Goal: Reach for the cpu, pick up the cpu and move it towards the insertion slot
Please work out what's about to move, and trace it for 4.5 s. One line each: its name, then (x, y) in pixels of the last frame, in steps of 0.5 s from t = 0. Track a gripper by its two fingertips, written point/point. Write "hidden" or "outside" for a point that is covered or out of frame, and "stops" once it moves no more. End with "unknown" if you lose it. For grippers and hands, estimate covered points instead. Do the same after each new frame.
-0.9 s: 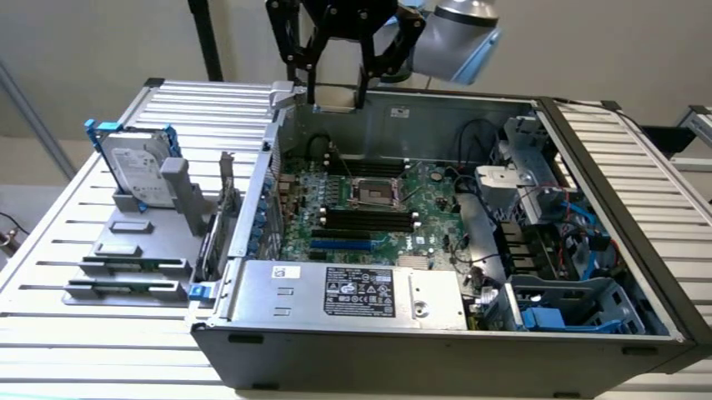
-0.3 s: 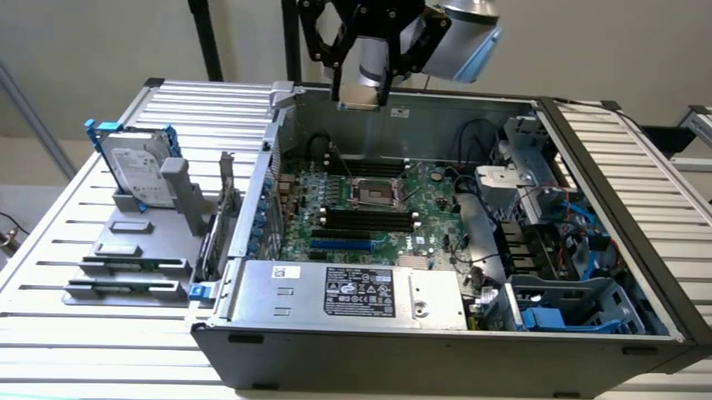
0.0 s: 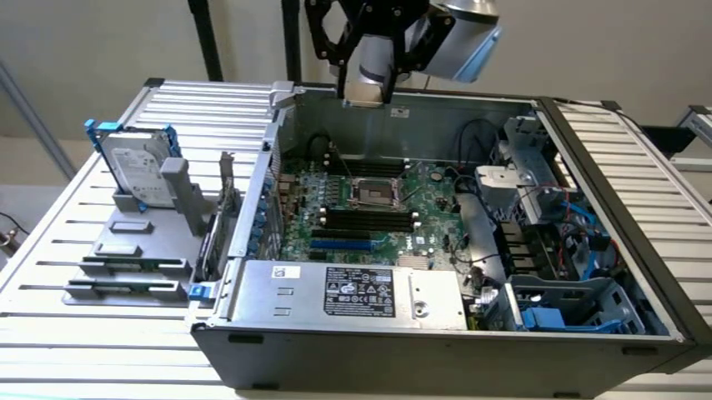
square cpu chip: (364, 94) (372, 89) (381, 86) (387, 84) (390, 84) stops
gripper: (381, 95)/(342, 91) (389, 89)/(351, 85) (396, 87)/(360, 82) (403, 87)/(367, 82) (406, 87)/(370, 82) stops

